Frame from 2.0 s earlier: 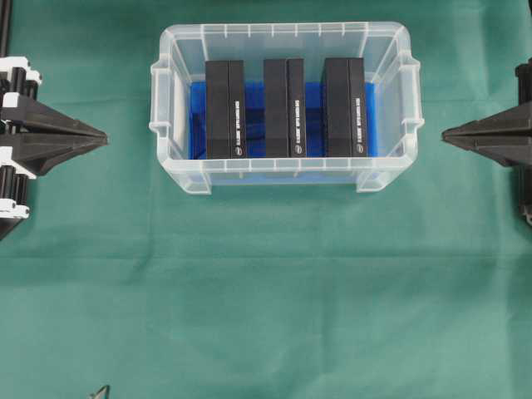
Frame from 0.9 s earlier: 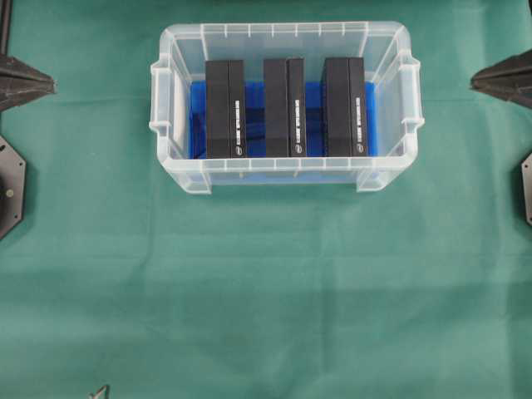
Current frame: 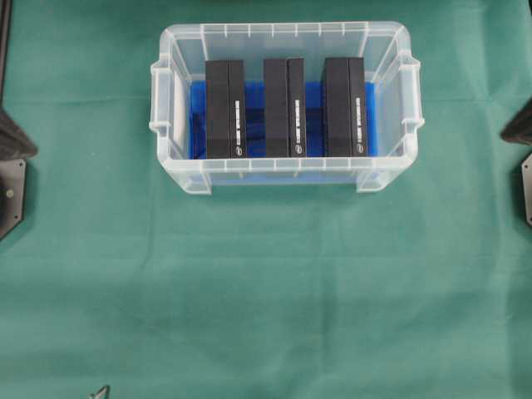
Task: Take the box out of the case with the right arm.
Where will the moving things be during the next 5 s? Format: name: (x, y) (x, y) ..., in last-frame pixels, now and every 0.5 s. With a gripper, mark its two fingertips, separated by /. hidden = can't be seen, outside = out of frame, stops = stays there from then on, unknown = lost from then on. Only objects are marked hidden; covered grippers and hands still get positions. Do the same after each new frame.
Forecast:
robot's left gripper: (31, 161)/(30, 167) (18, 168)/(18, 173) (18, 168)/(17, 174) (18, 168)/(17, 174) (17, 168)/(16, 174) (17, 168)/(17, 174) (17, 168)/(16, 174) (17, 168)/(16, 174) (17, 168)/(16, 173) (15, 168)/(14, 174) (7, 168)/(7, 173)
robot's right gripper: (506, 142)/(506, 140) (530, 148)/outside (530, 146)/(530, 144) outside outside outside outside (519, 60)/outside (503, 60)/outside (490, 59)/outside (408, 50)/(475, 48)

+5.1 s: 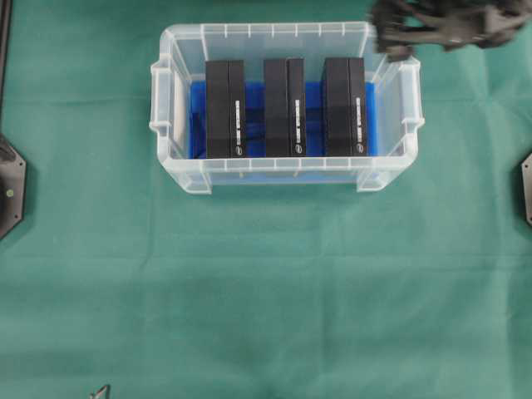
robot's right gripper: (385, 50)/(451, 47) (272, 58)/(338, 55) (247, 59)/(313, 56) (249, 60)/(315, 56) (249, 60)/(315, 57) (249, 60)/(315, 57) (248, 63)/(313, 59) (253, 85)/(312, 81) (256, 108)/(311, 105) (254, 118)/(309, 116) (263, 120)/(303, 120)

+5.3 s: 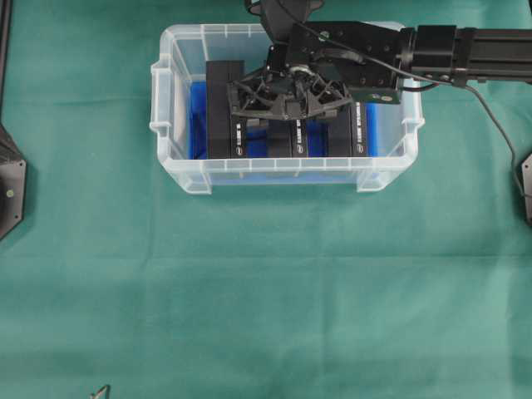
black rectangular box: (287, 111) (283, 109) (285, 84) (289, 72) (292, 72) (293, 73) (293, 73) (293, 84) (294, 150) (296, 204) (301, 222)
robot's right gripper: (263, 120)/(303, 120) (261, 115)/(301, 115) (257, 78)/(303, 77) (263, 55)/(314, 55) (264, 57)/(315, 56) (264, 57)/(315, 56) (264, 57)/(315, 56) (266, 67)/(317, 66) (259, 138)/(312, 136) (271, 229)/(325, 226) (272, 233)/(326, 231)

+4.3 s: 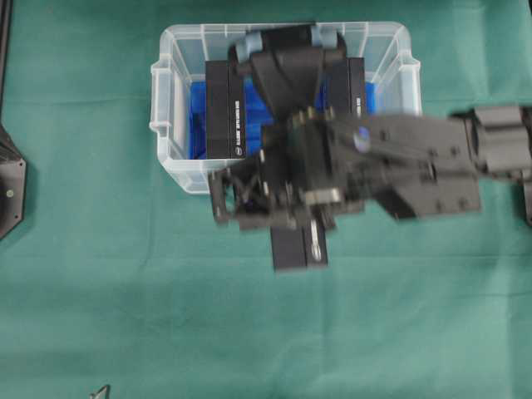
black rectangular box: (294, 198) (299, 216) (304, 233) (304, 245) (305, 258) stops
robot's left gripper: (13, 167)/(12, 172) (13, 167)/(12, 172) (13, 167)/(12, 172) (13, 167)/(12, 172) (13, 167)/(12, 172) (13, 167)/(12, 172) (13, 167)/(12, 172) (13, 167)/(12, 173) (13, 167)/(12, 173) (12, 166)/(11, 172) (2, 164)/(1, 170)
robot's right gripper: (266, 197)/(319, 194) (272, 233)/(326, 231) (276, 232)/(330, 230) (282, 235)/(333, 233) (281, 257)/(324, 257) (285, 256)/(327, 257) (276, 257)/(332, 258) (275, 242)/(338, 244) (270, 223)/(340, 224) (299, 219)/(370, 218) (414, 205)/(485, 208)

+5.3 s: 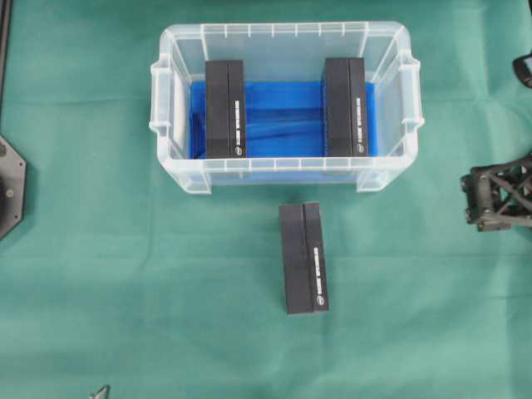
robot's right gripper: (474, 197)/outside (477, 182)/outside (475, 101)/outside (477, 85)/outside (477, 85)/outside (464, 82)/(530, 83) (369, 76)/(434, 73) (235, 82)/(299, 77) (194, 90)/(257, 84) stops

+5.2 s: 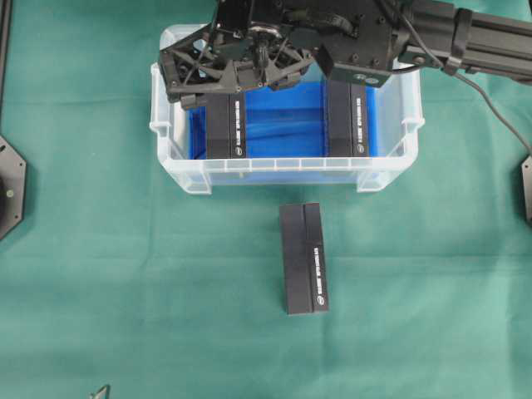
robot's right gripper: (190, 90)/(254, 84) (189, 90)/(253, 84) (188, 89)/(252, 83) (188, 89)/(252, 83) (188, 89)/(252, 83) (189, 96)/(251, 89) (195, 109)/(255, 102) (199, 125)/(254, 119) (199, 124)/(253, 121) (206, 124)/(246, 122) (208, 121)/(248, 121)

